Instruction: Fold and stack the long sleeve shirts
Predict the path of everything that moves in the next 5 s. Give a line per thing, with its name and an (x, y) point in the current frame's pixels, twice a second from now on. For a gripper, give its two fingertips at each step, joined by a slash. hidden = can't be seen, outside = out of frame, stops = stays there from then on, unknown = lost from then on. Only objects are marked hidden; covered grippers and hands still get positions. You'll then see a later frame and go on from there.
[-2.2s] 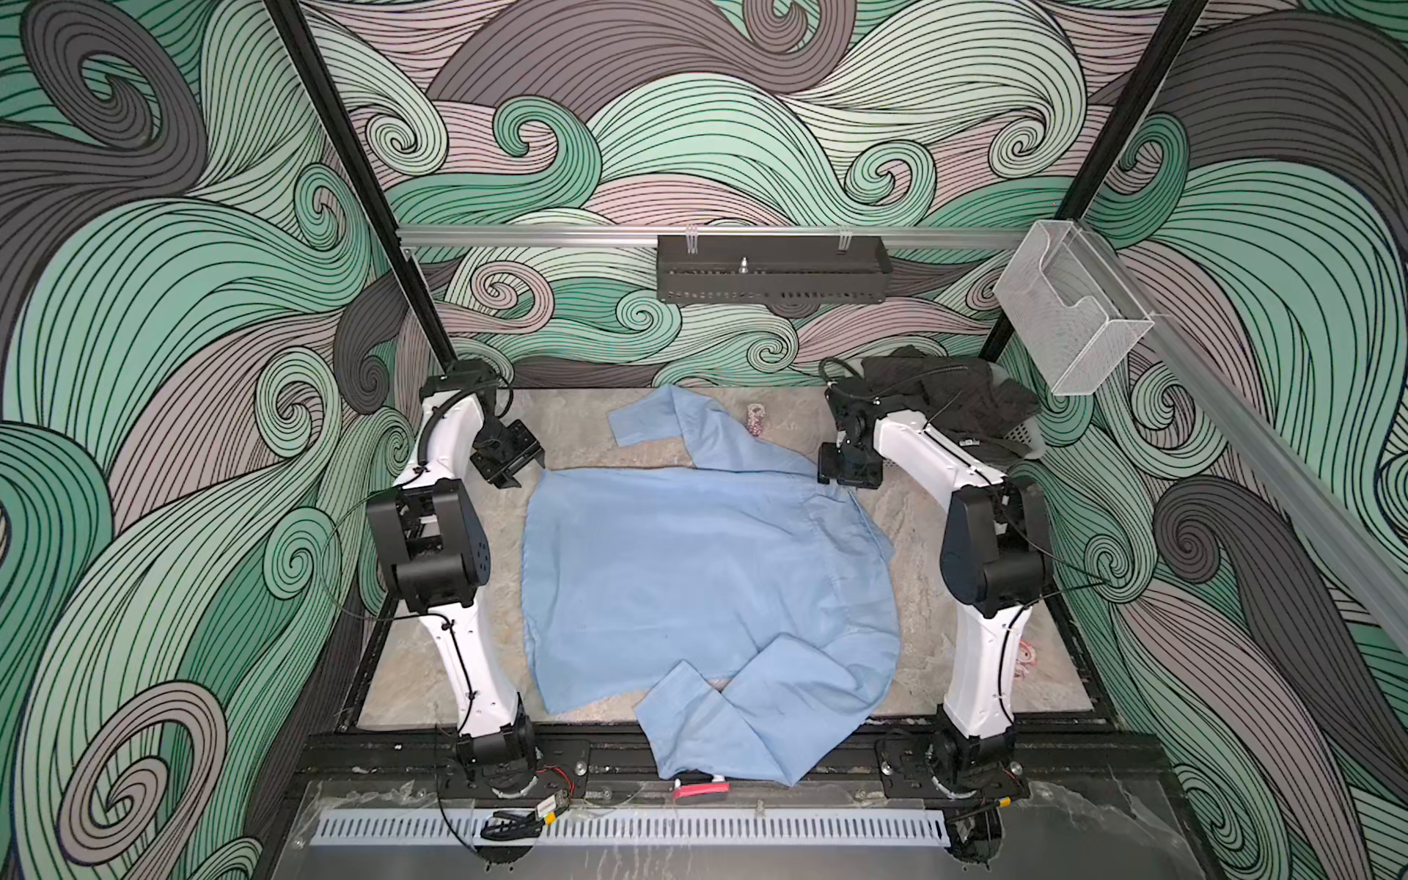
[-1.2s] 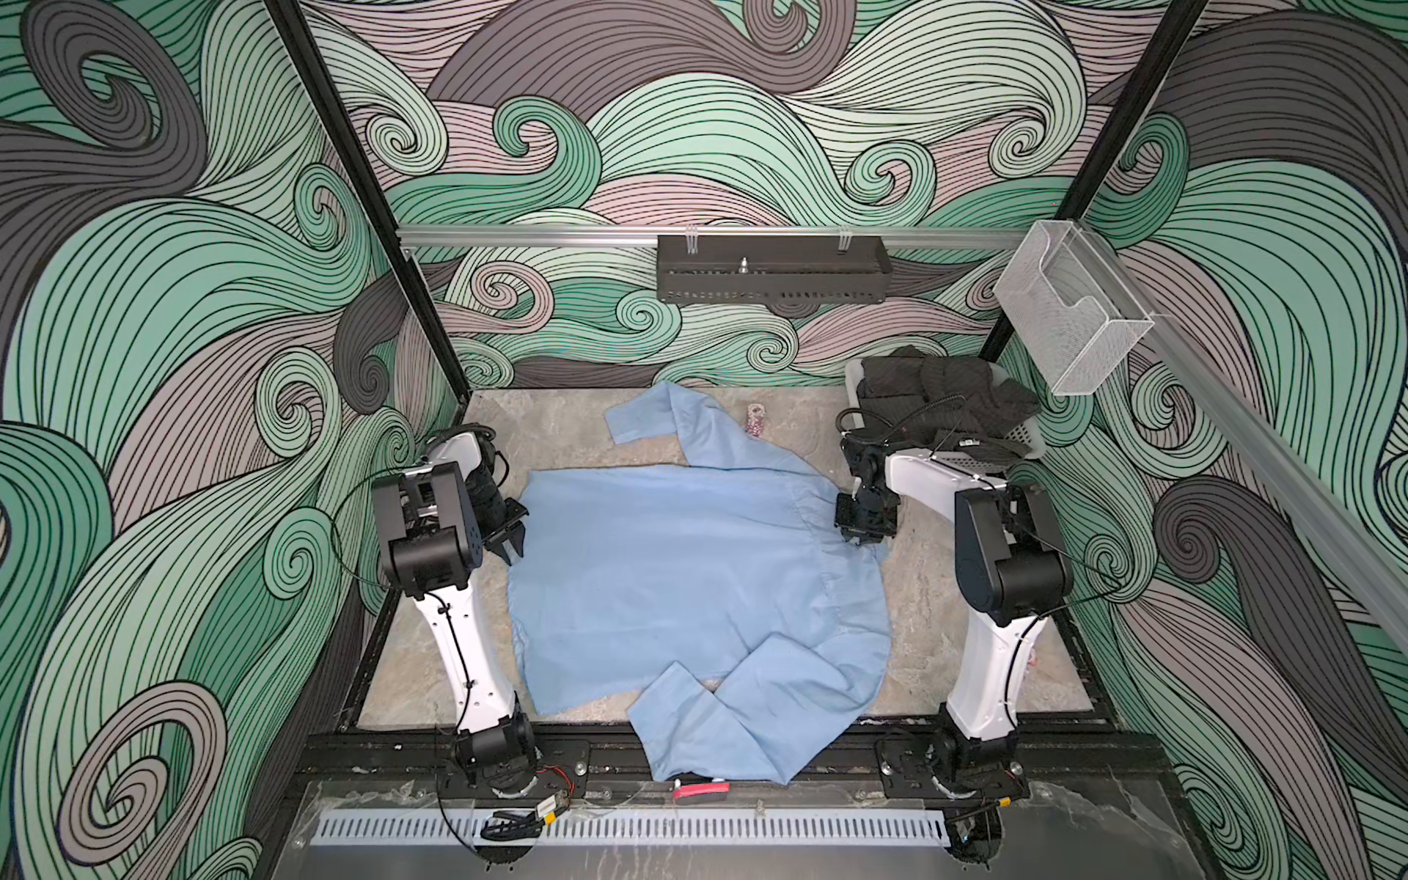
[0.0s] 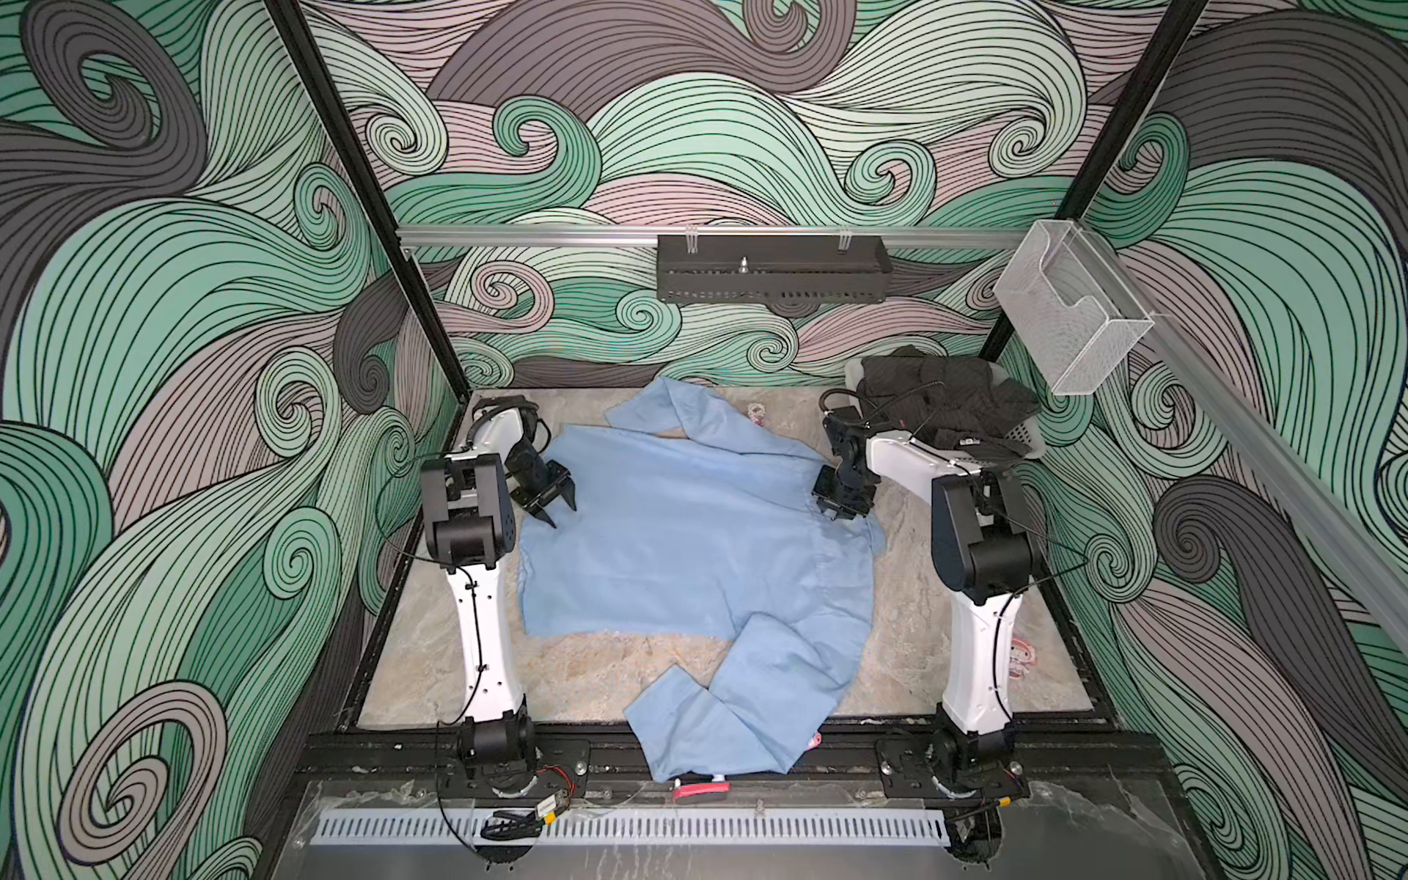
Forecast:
light blue long sleeve shirt: (706, 559) (706, 548) (706, 548) (706, 548) (706, 548) (706, 548) (706, 550) (706, 549) (702, 546) (702, 543) (702, 529)
robot's left gripper: (557, 526)/(575, 510) (549, 524)/(572, 504) (521, 569)/(546, 537) (534, 626)/(548, 591) (537, 624)/(544, 598) (536, 607)/(536, 607) (540, 618)/(540, 618) (540, 618)/(540, 618) (536, 609)/(536, 609) (532, 600)/(532, 600) (529, 557)/(529, 557)
robot's right gripper: (825, 510)/(837, 515) (823, 493)/(848, 502) (851, 509)/(884, 523) (850, 561)/(883, 578) (849, 570)/(882, 587) (853, 601)/(887, 626) (840, 658)/(869, 686) (826, 668)/(847, 689) (830, 630)/(830, 630) (839, 610)/(839, 610) (835, 540)/(835, 540)

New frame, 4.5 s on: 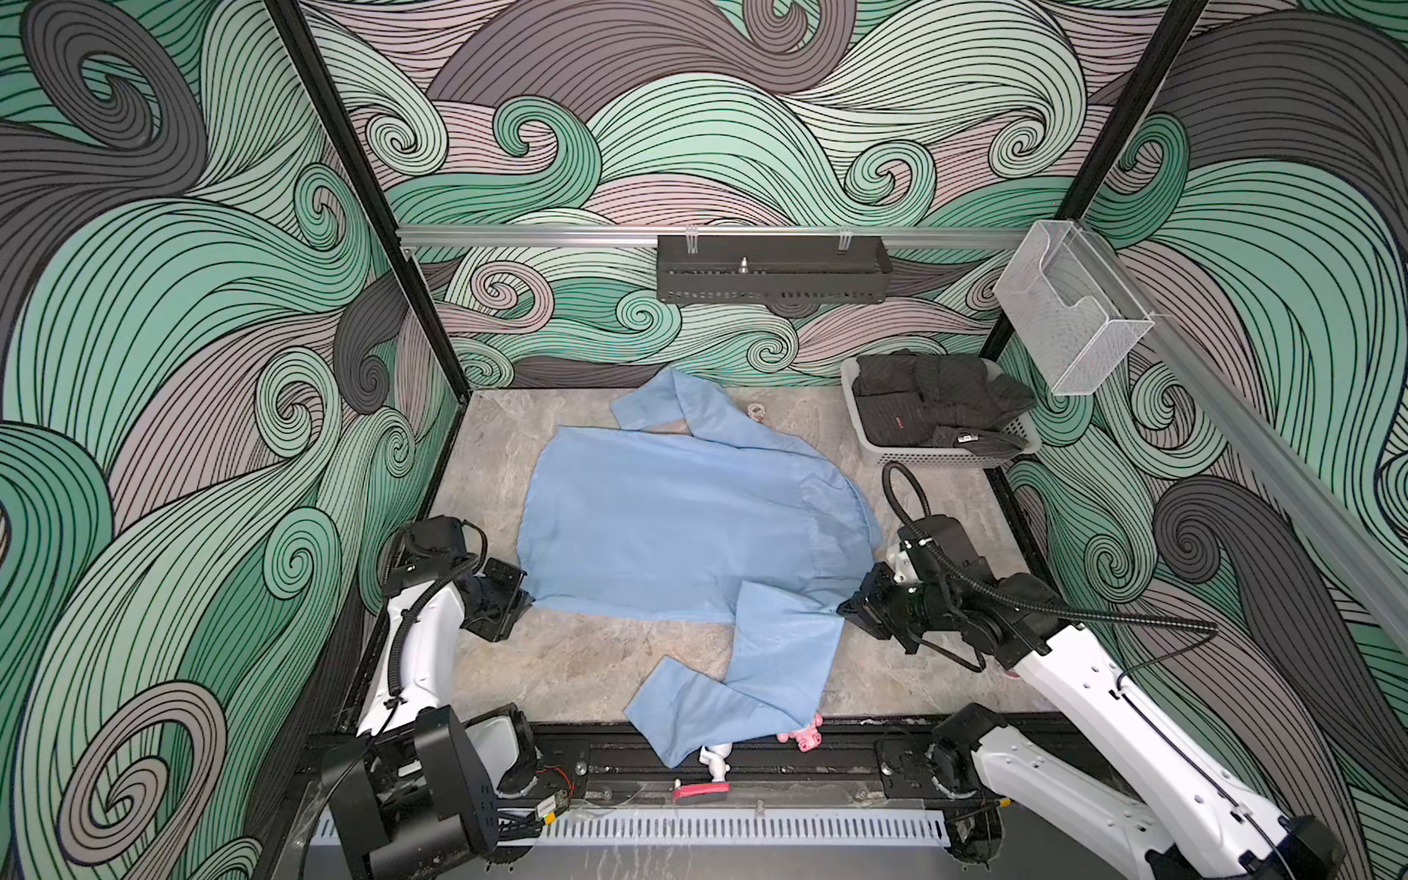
light blue long sleeve shirt: (702, 543) (702, 529) (702, 515) (701, 508) (700, 503) (700, 502) (700, 502) (699, 501) (698, 500) (685, 491) (680, 491)
robot's left gripper: (532, 600)/(532, 600) (529, 557)/(529, 557) (540, 528)/(540, 528) (534, 517)/(535, 517) (536, 520)/(540, 511) (534, 502)/(552, 481) (628, 604)/(658, 594) (656, 616)/(680, 613) (674, 625)/(675, 625) (666, 472)/(667, 472) (654, 503)/(654, 503)
robot's right gripper: (839, 610)/(839, 610) (834, 540)/(834, 540) (823, 510)/(823, 510) (817, 492)/(817, 492) (811, 490)/(815, 495) (832, 487)/(852, 498) (830, 558)/(847, 567) (826, 564)/(839, 571) stops

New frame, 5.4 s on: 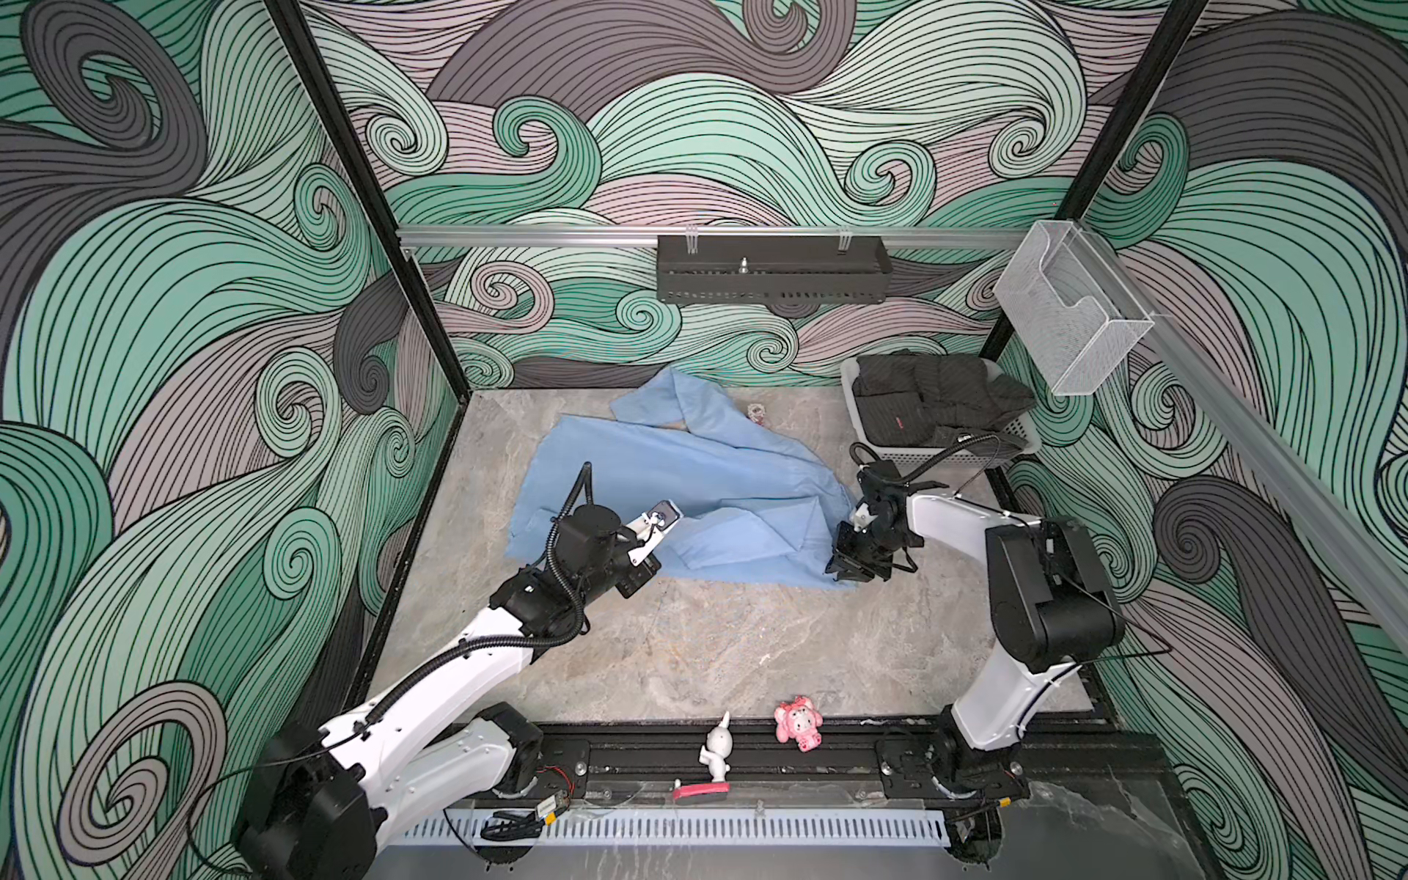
robot's left gripper: (656, 534)/(656, 534) (652, 588)/(663, 605) (654, 577)/(673, 581) (617, 640)/(645, 613) (641, 627)/(671, 605) (672, 609)/(685, 601) (638, 616)/(672, 604) (656, 601)/(686, 597) (665, 601)/(677, 601) (638, 581)/(638, 581) (577, 509)/(577, 509)

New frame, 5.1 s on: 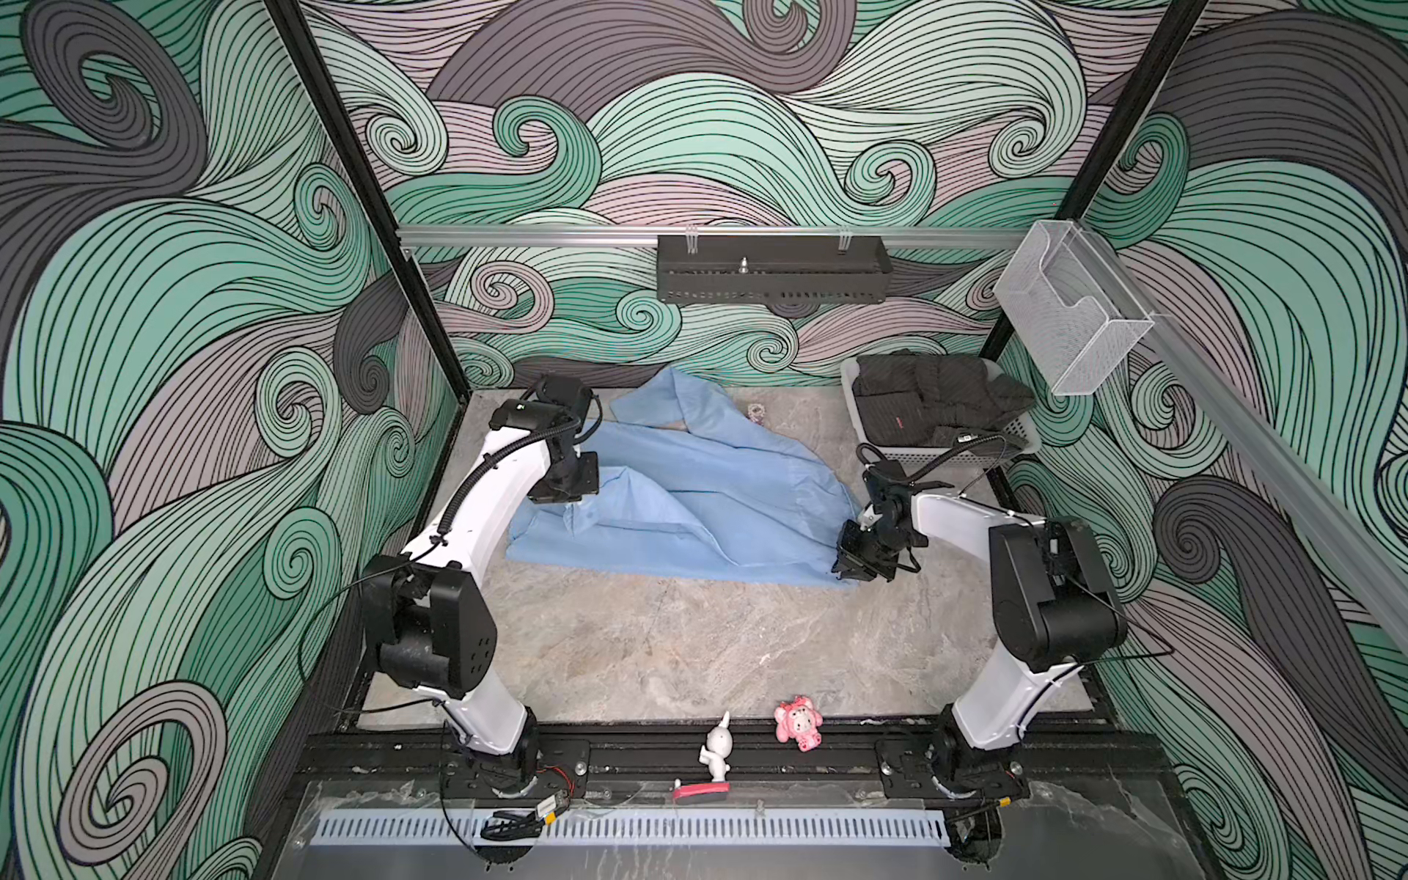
light blue long sleeve shirt: (680, 491) (680, 491) (684, 493) (686, 495) (690, 495) (695, 495) (697, 497) (700, 499) (706, 509) (714, 518) (715, 519)
robot's left gripper: (574, 496)/(575, 495) (563, 514)/(564, 514) (552, 515)/(553, 515) (555, 513)/(555, 513) (559, 511)/(559, 511) (559, 515)/(559, 515) (545, 509)/(571, 517) (598, 548)/(620, 545) (571, 586)/(591, 583) (580, 557)/(605, 548) (551, 582)/(578, 569)
robot's right gripper: (835, 571)/(842, 575) (841, 571)/(846, 575) (848, 574)/(849, 574) (848, 566)/(866, 576) (796, 554)/(796, 554) (812, 554)/(812, 554) (810, 553)/(813, 555) (797, 536)/(808, 541) (805, 550)/(813, 553) (818, 574)/(826, 577) (818, 574)/(826, 577)

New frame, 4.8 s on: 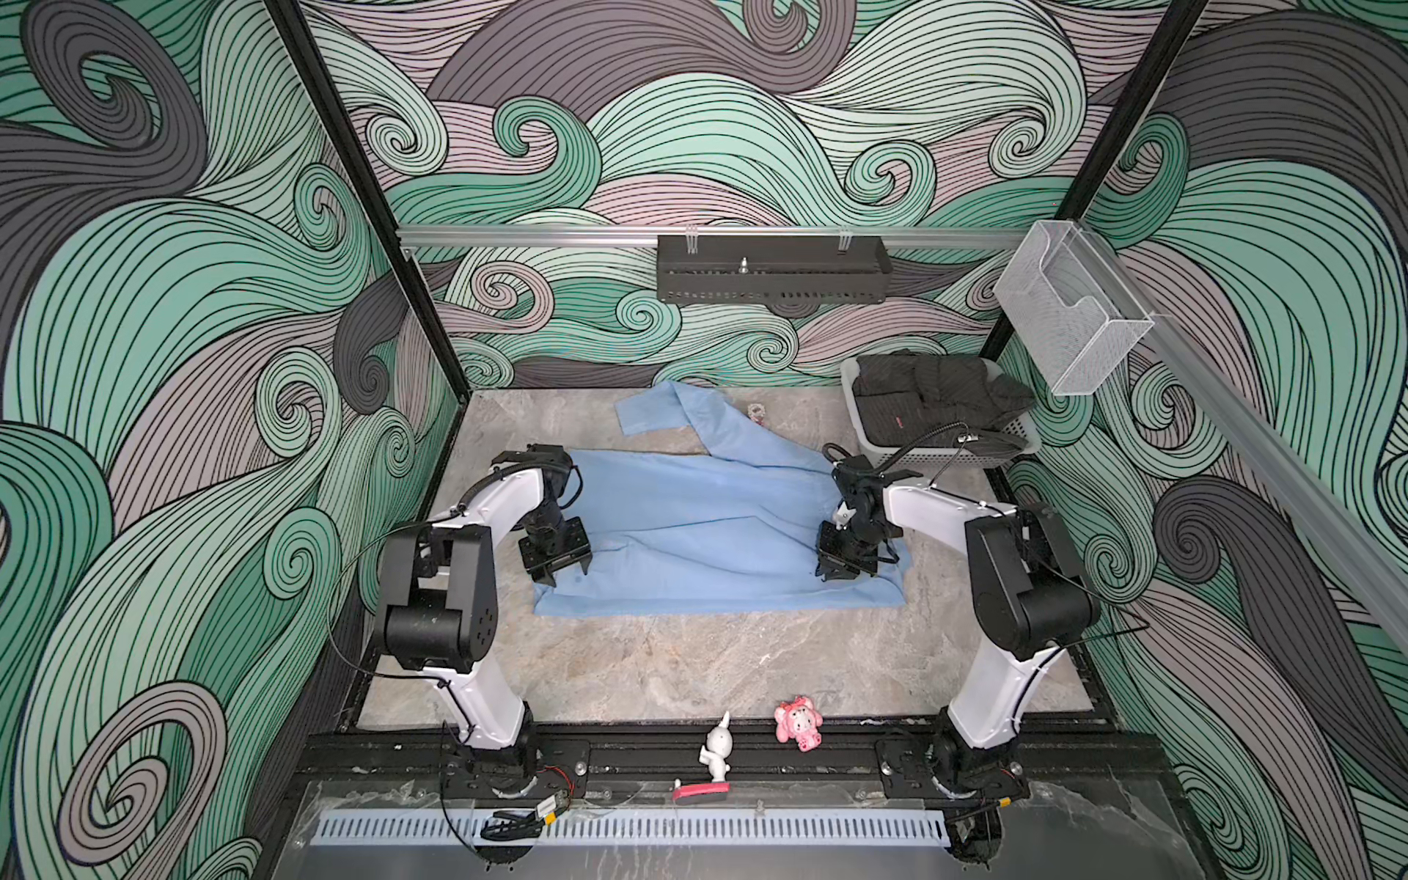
light blue long sleeve shirt: (715, 519) (715, 519) (715, 519) (715, 519) (715, 519) (715, 519) (713, 521) (711, 524) (709, 529) (717, 552) (724, 570)
robot's left gripper: (557, 584)/(585, 571) (559, 579)/(580, 568) (558, 583)/(580, 572) (558, 582)/(570, 576) (567, 560)/(568, 560) (568, 570)/(576, 566) (565, 584)/(565, 583) (548, 618)/(550, 616) (591, 566)/(608, 558) (585, 637)/(604, 627) (579, 546)/(606, 534)
robot's right gripper: (818, 574)/(826, 577) (818, 574)/(826, 577) (818, 574)/(826, 577) (818, 574)/(826, 577) (818, 574)/(826, 577) (818, 574)/(826, 578) (818, 574)/(826, 577) (818, 574)/(826, 578) (818, 575)/(826, 578) (829, 606)/(837, 609) (837, 572)/(855, 579)

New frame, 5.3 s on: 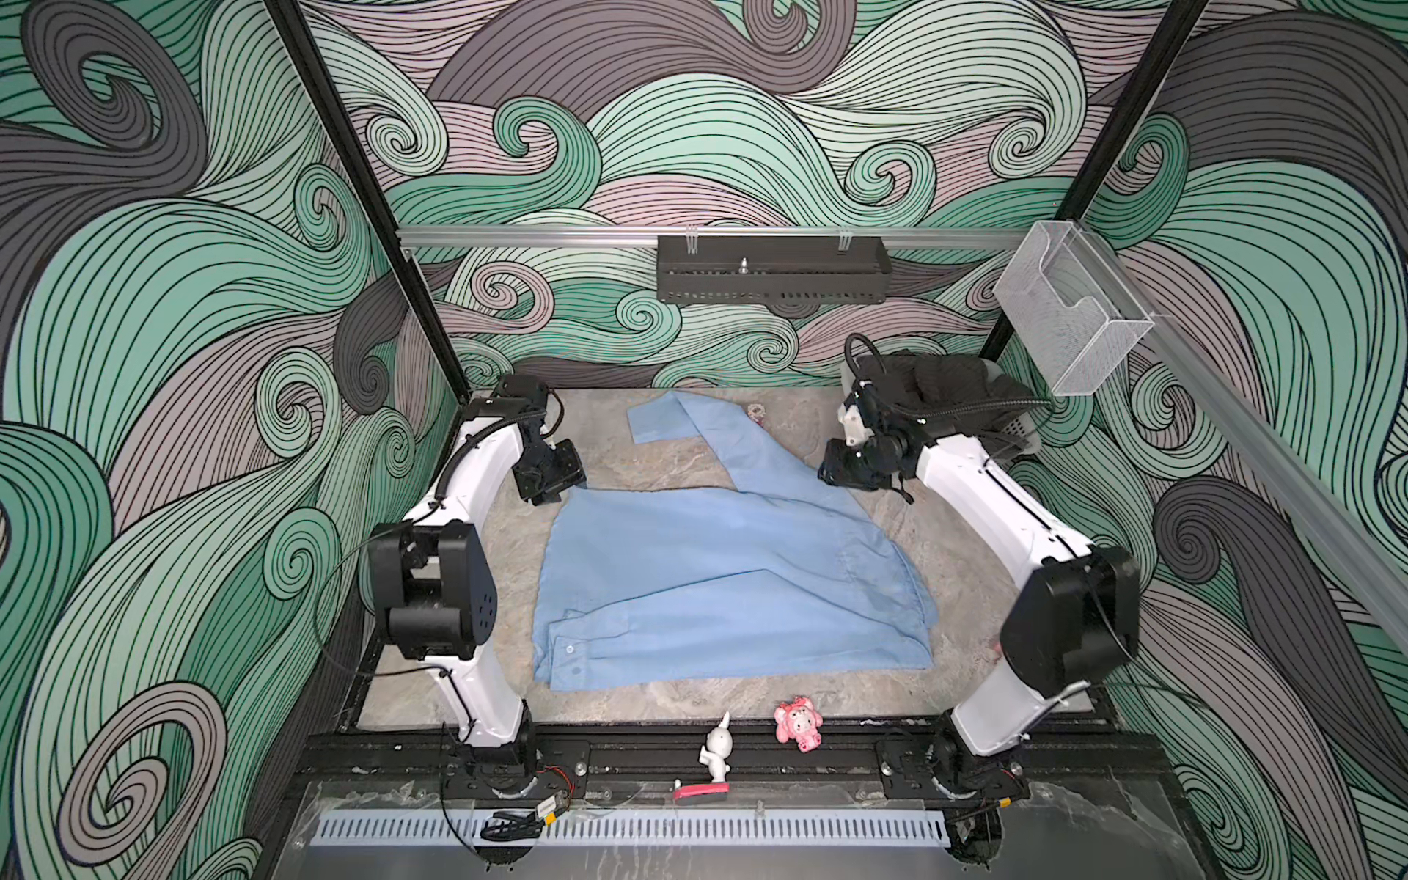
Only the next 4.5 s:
robot's right gripper: (819, 474)/(838, 477) (775, 457)/(793, 448) (768, 438)/(774, 434) (786, 426)/(786, 426) (799, 419)/(799, 419) (799, 425)/(799, 425) (798, 428)/(798, 428) (814, 442)/(814, 442) (801, 428)/(801, 428) (834, 497)/(834, 497)

